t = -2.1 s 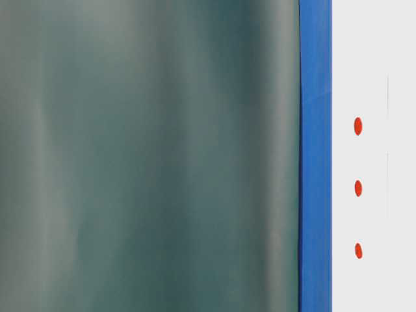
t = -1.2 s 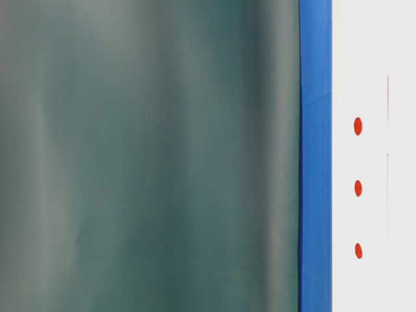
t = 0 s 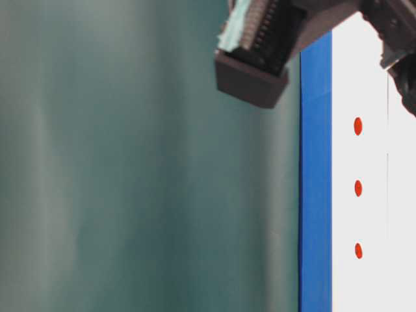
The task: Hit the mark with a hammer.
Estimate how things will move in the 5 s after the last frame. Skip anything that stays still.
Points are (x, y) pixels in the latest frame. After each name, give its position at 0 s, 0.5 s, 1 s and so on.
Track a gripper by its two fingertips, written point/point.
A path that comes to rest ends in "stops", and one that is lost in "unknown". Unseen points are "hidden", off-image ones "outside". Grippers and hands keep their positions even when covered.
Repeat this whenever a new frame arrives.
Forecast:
wooden mallet: hidden hidden (324, 244) (294, 237) (245, 226) (196, 216) (162, 211) (144, 211) stops
right gripper: outside outside (348, 177)/(315, 174) (316, 180)/(286, 178) (265, 186)/(238, 183) (214, 192)/(190, 189) (180, 197)/(153, 196) (161, 201)/(130, 202) stops

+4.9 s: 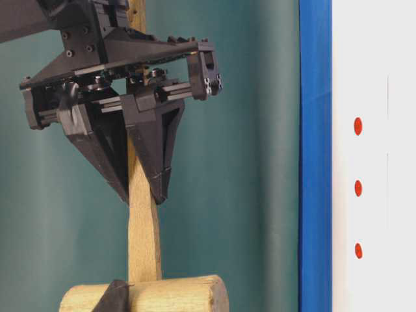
wooden mallet: (143, 211) (149, 212) (164, 214) (179, 215) (180, 215) (180, 216) (182, 216) (203, 208) (216, 200) (216, 197) (208, 191)
right gripper: (161, 201)/(130, 202) (168, 198)/(131, 201) (181, 184)/(127, 192) (180, 166)/(139, 180) (196, 169)/(170, 176) (209, 171)/(194, 174) (210, 171)/(196, 174) (219, 166)/(206, 168) (229, 156)/(216, 158) (230, 153)/(217, 155) (223, 152)/(212, 152)
left gripper: (121, 281)/(125, 286) (126, 281)/(130, 284) (140, 284)/(141, 281) (165, 288)/(159, 275) (165, 290)/(159, 275) (166, 291)/(159, 276) (166, 291)/(159, 276) (154, 307)/(154, 283) outside outside outside

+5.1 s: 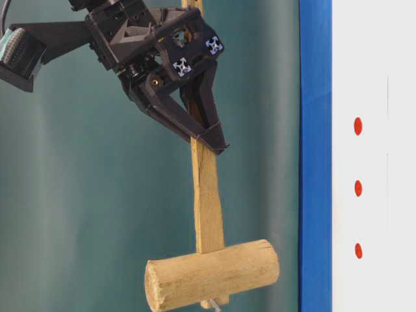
wooden mallet: (206, 190) (313, 176) (260, 158) (232, 140) (284, 127) (244, 108) (239, 88) (291, 72) (257, 84) (210, 121) (210, 197)
right gripper: (221, 151)/(211, 151) (351, 135)/(341, 135) (285, 112)/(274, 111) (245, 87)/(233, 87) (298, 71)/(287, 71) (263, 52)/(253, 53) (260, 30)/(250, 30) (314, 12)/(304, 12) (273, 25)/(263, 25) (228, 63)/(220, 63) (229, 146)/(221, 144)

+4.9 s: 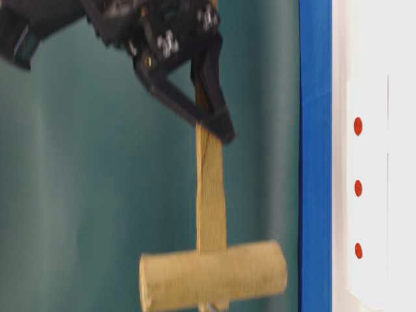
wooden mallet: (211, 194) (209, 213) (209, 213) (209, 213) (210, 214) (211, 215) (221, 218) (225, 223) (228, 229) (228, 234) (215, 234)
right gripper: (229, 140)/(222, 138) (228, 172)/(220, 168) (228, 172)/(220, 168) (228, 172)/(220, 168) (229, 173)/(221, 169) (230, 173)/(222, 169) (235, 176)/(222, 175) (234, 176)/(215, 176) (232, 176)/(206, 176) (234, 175)/(205, 176) (255, 175)/(237, 178)
left gripper: outside outside outside (222, 270)/(197, 269) (224, 269)/(198, 273) (225, 269)/(199, 274) (231, 271)/(206, 275) (225, 274)/(221, 282) (215, 278)/(237, 289) (204, 281)/(247, 295) (189, 283)/(235, 295)

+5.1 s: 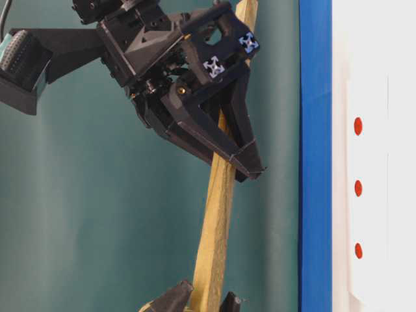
wooden mallet: (213, 234) (214, 233) (221, 221) (229, 193) (233, 187) (281, 202) (365, 226) (413, 240) hidden hidden hidden
right gripper: (257, 175)/(242, 179) (258, 175)/(242, 179) (256, 162)/(241, 165) (248, 123)/(234, 128) (253, 109)/(239, 115) (307, 96)/(288, 104) (382, 95)/(369, 102) (415, 104)/(413, 109) outside outside outside
left gripper: (187, 283)/(233, 295) (181, 281)/(234, 294) (170, 278)/(240, 294) outside outside outside outside outside outside outside outside

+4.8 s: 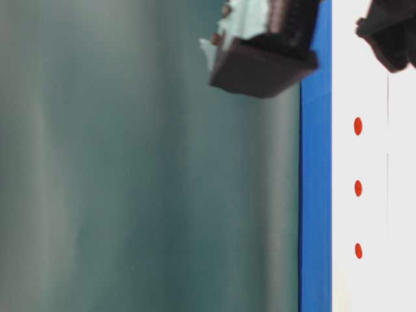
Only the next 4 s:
right gripper: outside (415, 88)/(372, 117) (249, 74)/(227, 97) outside outside outside outside outside outside

